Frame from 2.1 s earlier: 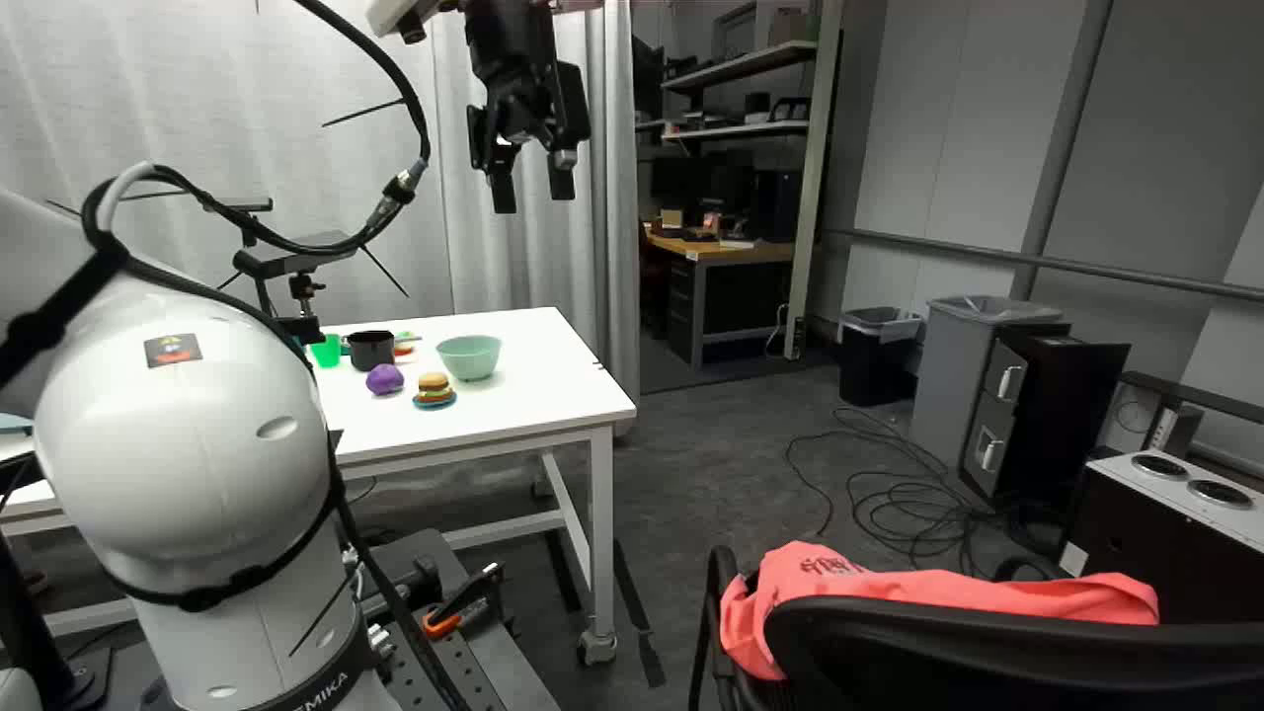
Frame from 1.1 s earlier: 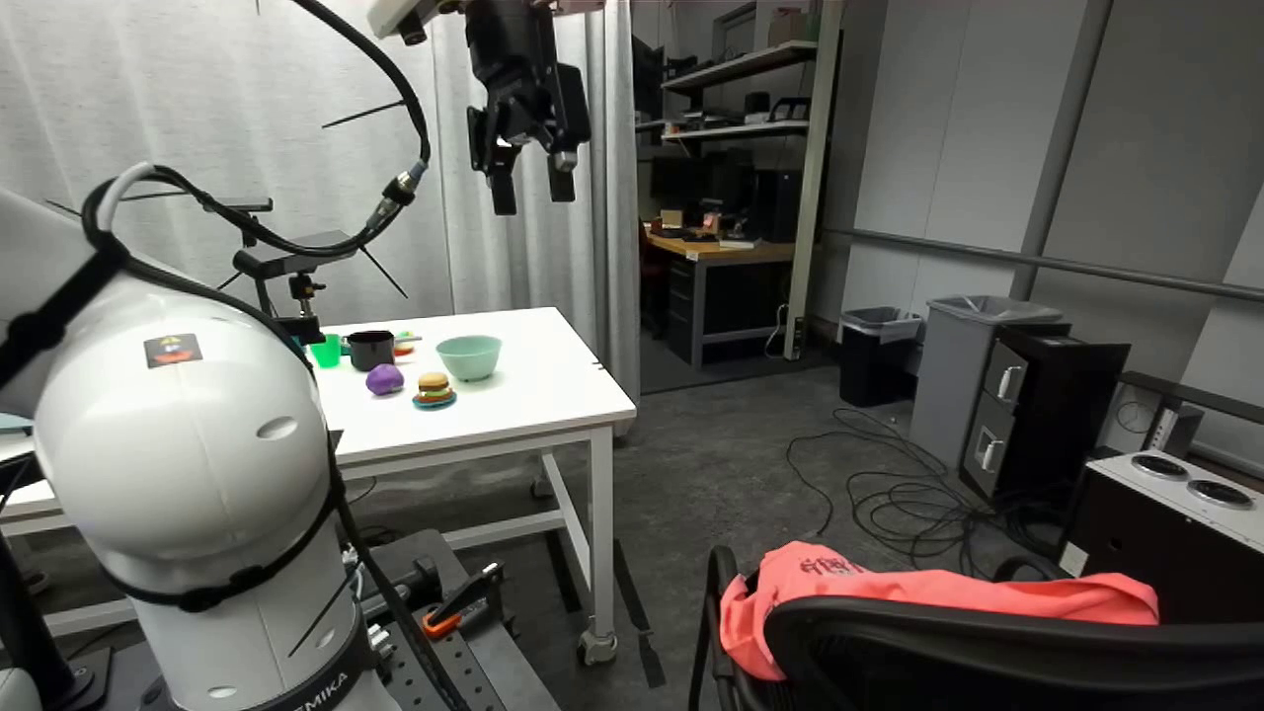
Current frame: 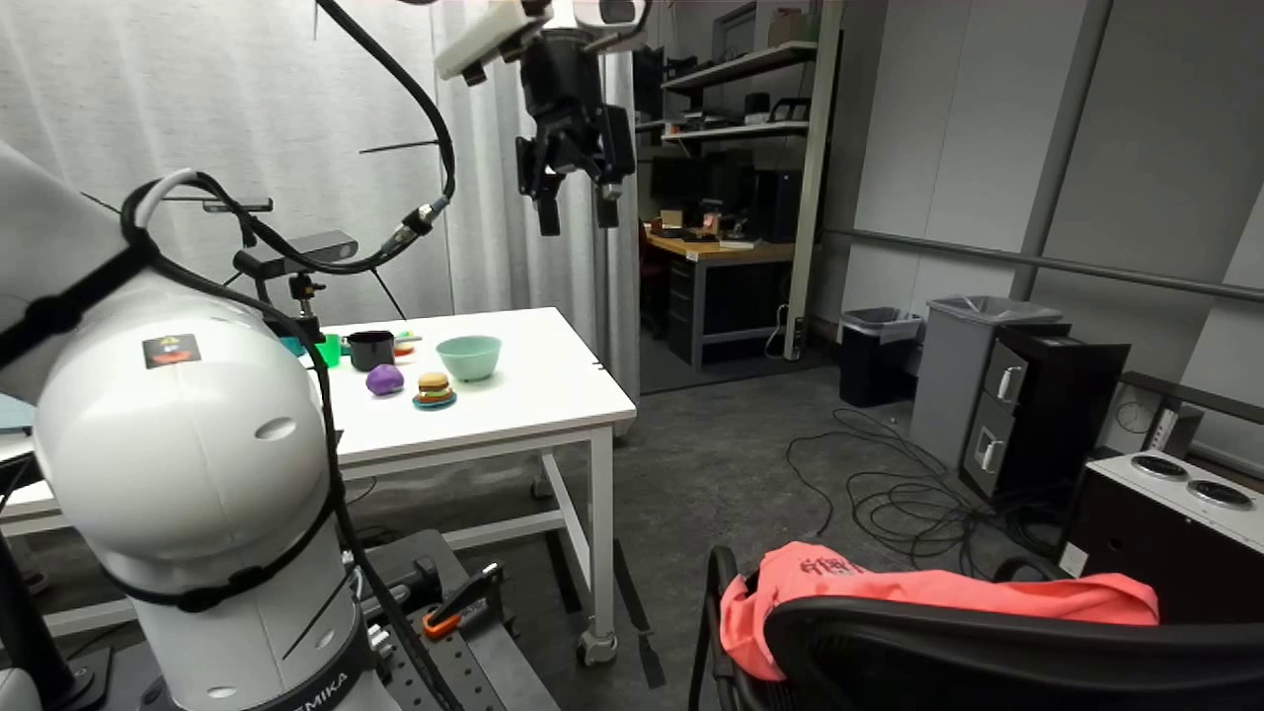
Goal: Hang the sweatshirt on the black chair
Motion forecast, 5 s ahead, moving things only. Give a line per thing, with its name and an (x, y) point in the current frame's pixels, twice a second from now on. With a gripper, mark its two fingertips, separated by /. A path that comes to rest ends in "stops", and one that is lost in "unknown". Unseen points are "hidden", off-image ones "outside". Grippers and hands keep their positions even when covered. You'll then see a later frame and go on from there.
gripper: (611, 226)/(557, 235) (630, 242)/(576, 248) (660, 251)/(605, 253) (737, 287)/(681, 280) (797, 330)/(745, 314) (841, 371)/(792, 351) (866, 426)/(819, 400) (863, 427)/(816, 400) (875, 457)/(832, 428) (897, 514)/(858, 481) (914, 557)/(879, 523)

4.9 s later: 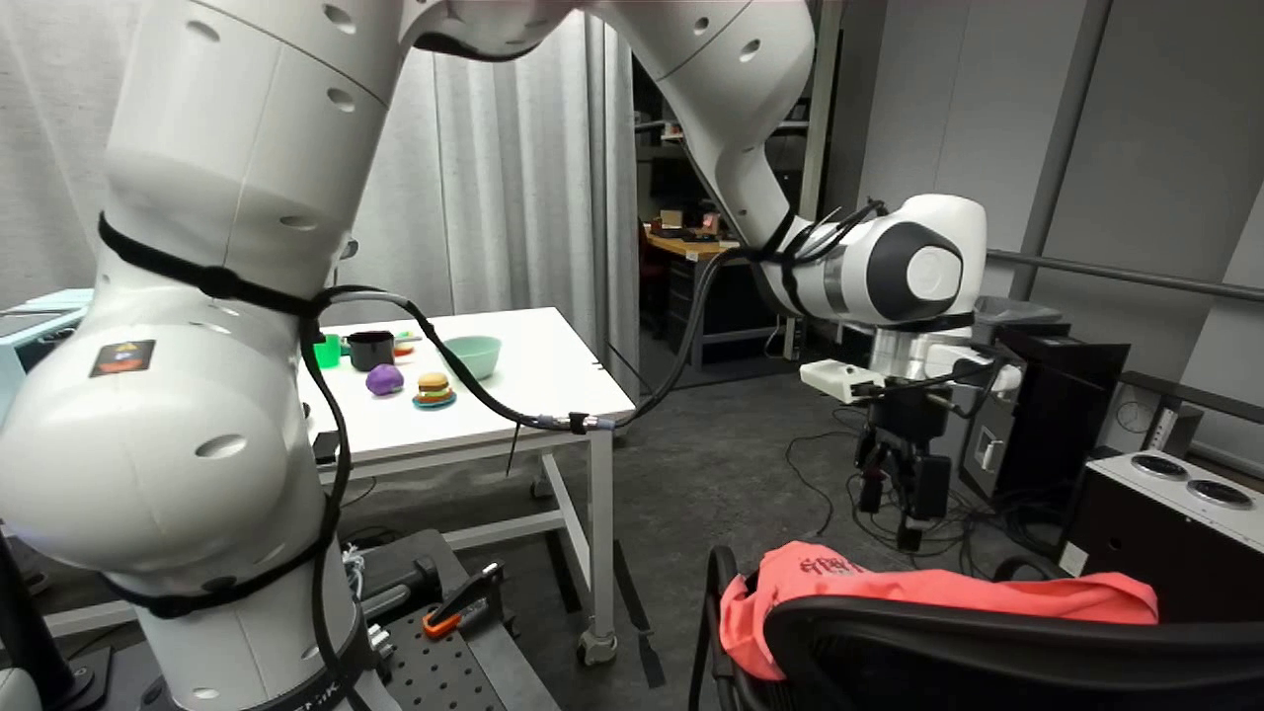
coral pink sweatshirt: (920, 614) (920, 614) (920, 615) (920, 616) (937, 598) (959, 575) (994, 549) (1098, 516) (1126, 539) (1131, 581) (1127, 624)
gripper: (907, 548)/(871, 514) (929, 576)/(895, 542) (930, 598)/(901, 568) (929, 603)/(921, 594) (964, 571)/(963, 571) (1038, 500)/(1037, 499) (1145, 406)/(1144, 405) outside outside outside outside

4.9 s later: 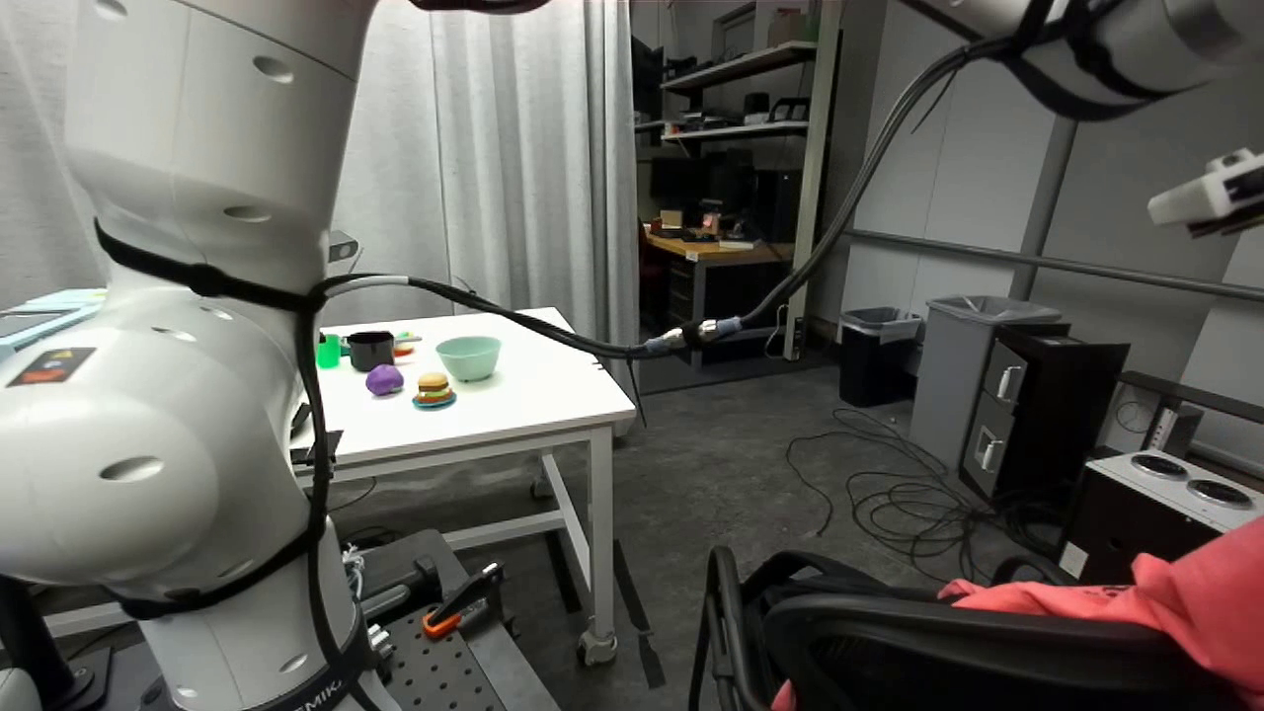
coral pink sweatshirt: (1128, 622) (1118, 637) (1090, 644) stops

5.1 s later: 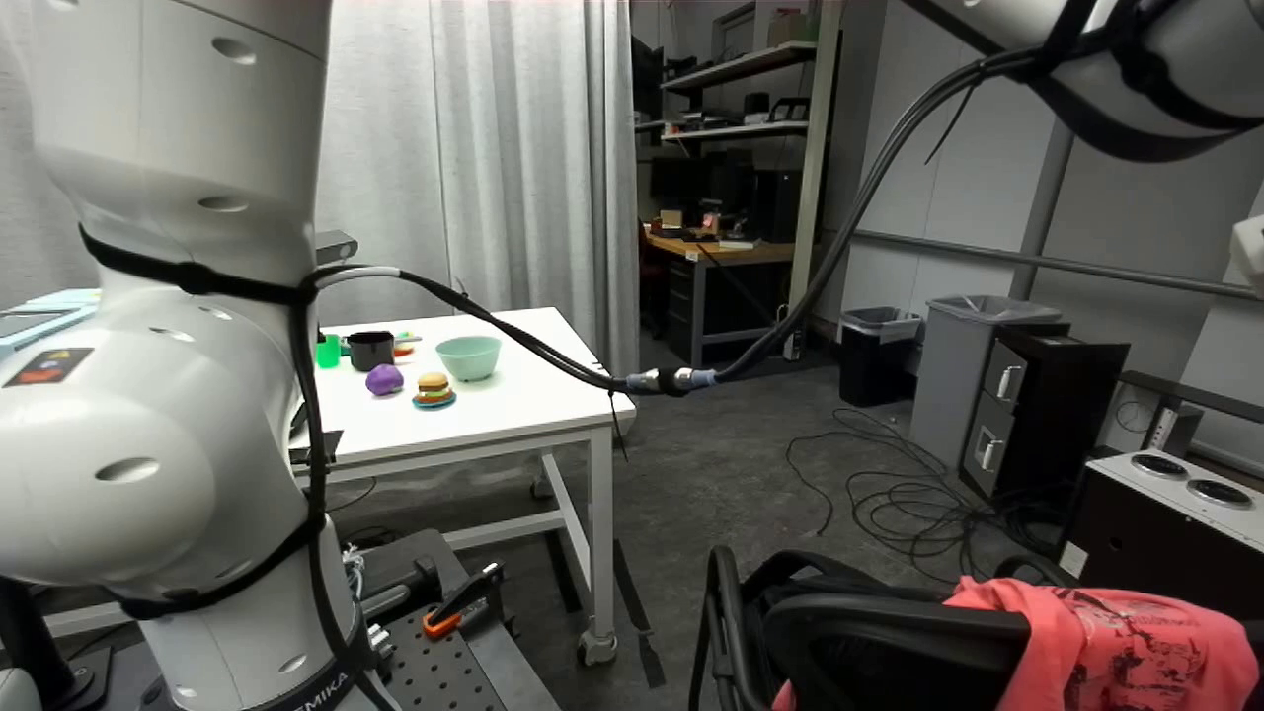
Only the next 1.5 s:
gripper: outside outside outside (1252, 502)/(1204, 424)

